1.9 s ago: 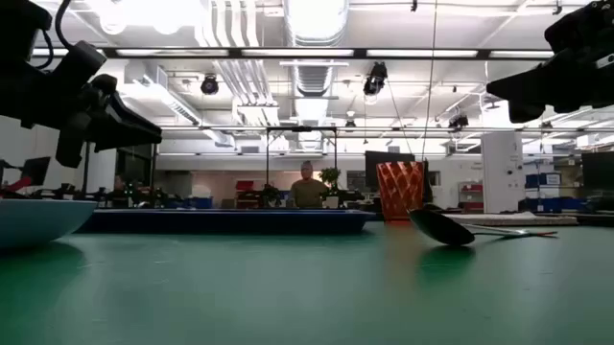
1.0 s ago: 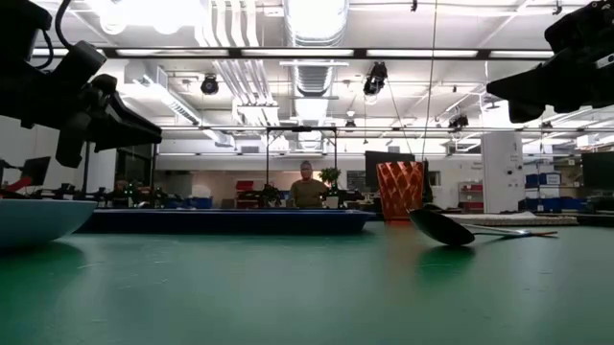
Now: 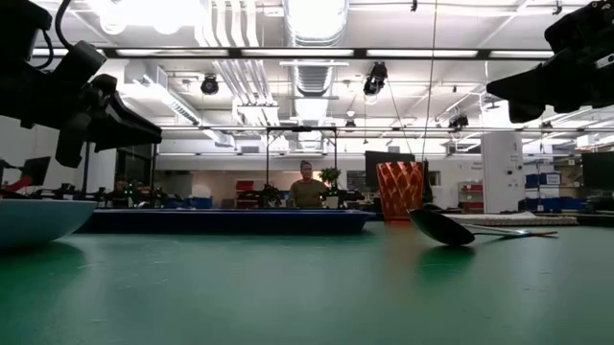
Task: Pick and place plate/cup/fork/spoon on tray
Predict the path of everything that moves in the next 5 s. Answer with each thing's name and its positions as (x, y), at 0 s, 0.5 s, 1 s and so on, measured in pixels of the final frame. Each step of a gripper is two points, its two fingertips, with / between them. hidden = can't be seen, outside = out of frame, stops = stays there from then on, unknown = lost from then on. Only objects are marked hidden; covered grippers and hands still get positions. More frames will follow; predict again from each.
light blue plate: (14, 223) (14, 223) (14, 223) (14, 223) (14, 223) (14, 223) (14, 223) (14, 223) (14, 223) (14, 223) (27, 179)
robot's left gripper: (159, 138)/(158, 143) (159, 138)/(158, 143) (162, 126)/(162, 130) (162, 125)/(162, 129) (166, 51)/(165, 42) (197, 13)/(197, 11) (206, 74)/(206, 74) (11, 130)/(11, 130) (11, 182)/(36, 180) outside/(16, 203) (28, 152)/(28, 152)
robot's right gripper: (497, 97)/(497, 97) (497, 97)/(497, 97) (496, 97)/(496, 97) outside outside outside outside stops

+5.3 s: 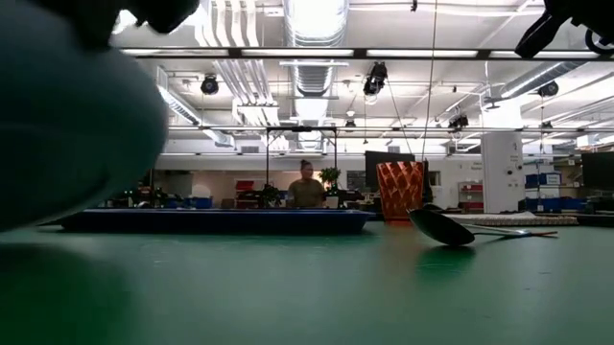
light blue plate: (43, 123) (175, 79) (252, 69) (183, 150) (172, 187) (171, 199) (172, 204) stops
robot's left gripper: (100, 48)/(100, 48) outside outside (212, 126)/(212, 126) (211, 163)/(211, 163) (214, 182)/(214, 182) (220, 191)/(220, 191) (221, 191)/(221, 191) (220, 185)/(229, 189) (258, 126)/(266, 126) (297, 17)/(299, 12)
robot's right gripper: outside outside outside outside outside outside outside outside outside outside (481, 36)/(481, 36)

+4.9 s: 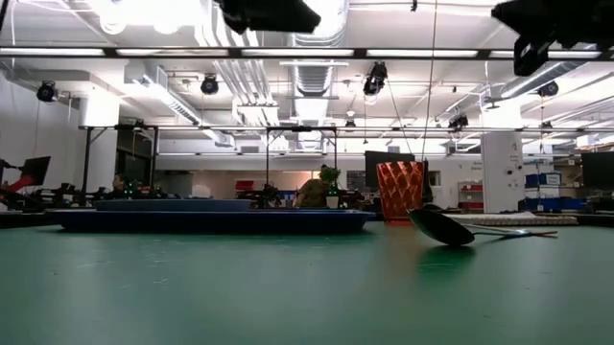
orange textured cup: (401, 192) (401, 192) (401, 192) (401, 192) (401, 192) (401, 192) (401, 190) (386, 173) (354, 158) (330, 177) (316, 189)
robot's left gripper: (303, 29)/(306, 24) (259, 15)/(260, 9) (237, 15)/(236, 5) (209, 14)/(207, 5) (209, 22)/(207, 14) stops
robot's right gripper: (489, 22)/(489, 22) (440, 47)/(440, 47) (405, 64)/(405, 64) (363, 89)/(363, 89) (367, 126)/(370, 127) (376, 159)/(388, 160) (378, 181)/(384, 181) (378, 153)/(378, 153) (330, 148)/(330, 148) (303, 172)/(303, 172) (304, 180)/(305, 179)

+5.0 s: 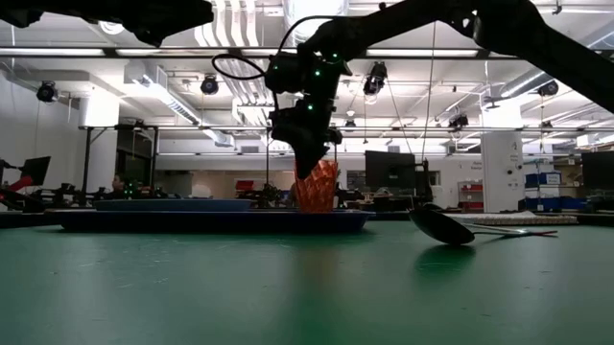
metal fork: (483, 227) (483, 227) (483, 227) (483, 227) (483, 227) (483, 227) (483, 227) (477, 219) (431, 159) (321, 50) (266, 49)
robot's left gripper: (211, 19)/(208, 14) (211, 19)/(209, 14) (211, 20)/(209, 14) (211, 20)/(209, 14) (211, 20)/(209, 14) (211, 20)/(209, 14) (211, 19)/(209, 14) (211, 20)/(209, 14) (212, 21)/(210, 15) (226, 19)/(225, 13) (228, 28)/(228, 23)
robot's right gripper: (304, 180)/(305, 179) (301, 162)/(305, 161) (295, 96)/(299, 97) (296, 63)/(299, 67) (393, 152)/(394, 152) (438, 202)/(443, 200) (448, 233)/(453, 231) (447, 236)/(447, 236) (409, 158)/(409, 158) (323, 36)/(323, 36) (265, 26)/(265, 26)

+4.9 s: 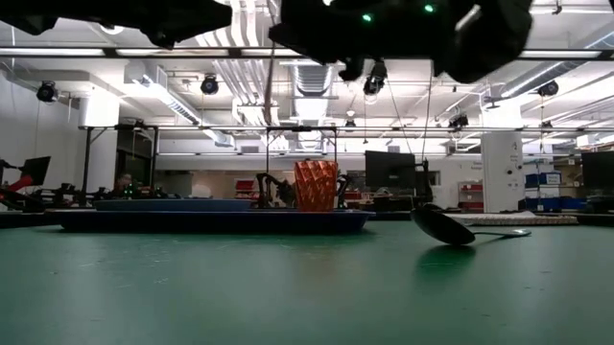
metal fork: (272, 52) (244, 40) (242, 62) (240, 84) (257, 100) (254, 99) (252, 93) (252, 94) (269, 123) (275, 169) (263, 188)
robot's left gripper: (228, 23)/(227, 18) (240, 37)/(241, 33) (260, 60)/(260, 59) (261, 61)/(261, 61) (259, 71)/(259, 71) (262, 60)/(262, 60) (263, 54)/(263, 54) (262, 55)/(262, 54) (245, 73)/(250, 65) (220, 71)/(227, 62) (211, 67)/(217, 57)
robot's right gripper: (273, 36)/(273, 36) (248, 16)/(248, 16) (250, 27)/(250, 27) (255, 28)/(269, 37) (283, 64)/(295, 69) (256, 89)/(264, 98) (239, 84)/(243, 93) (240, 86)/(240, 87) (255, 112)/(255, 112) (268, 156)/(268, 156) (257, 190)/(257, 190)

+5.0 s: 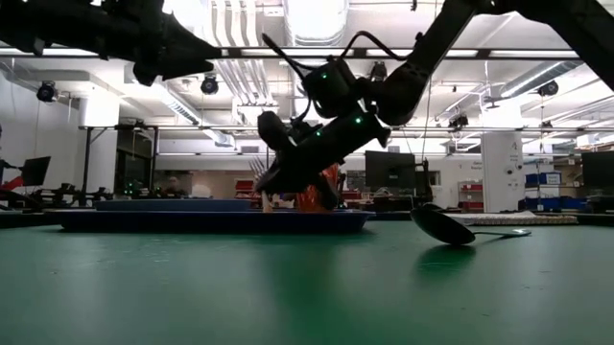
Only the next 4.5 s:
metal fork: (263, 188) (264, 211) (265, 212) (266, 213) (263, 213) (258, 213) (260, 213) (265, 213) stops
robot's left gripper: (211, 67)/(217, 57) (209, 67)/(215, 57) (210, 69)/(216, 60) (211, 71)/(217, 62) (211, 71)/(217, 62) (211, 71)/(217, 62) (215, 85)/(220, 80) (234, 141)/(234, 141) (270, 180)/(270, 180) (266, 199)/(266, 199)
robot's right gripper: (257, 190)/(257, 190) (266, 196)/(271, 199) (286, 185)/(291, 187) (291, 205)/(291, 205) (287, 221)/(287, 221) (261, 220)/(261, 220) (293, 227)/(293, 227) (330, 204)/(330, 204) (334, 193)/(334, 193) (354, 216)/(354, 216)

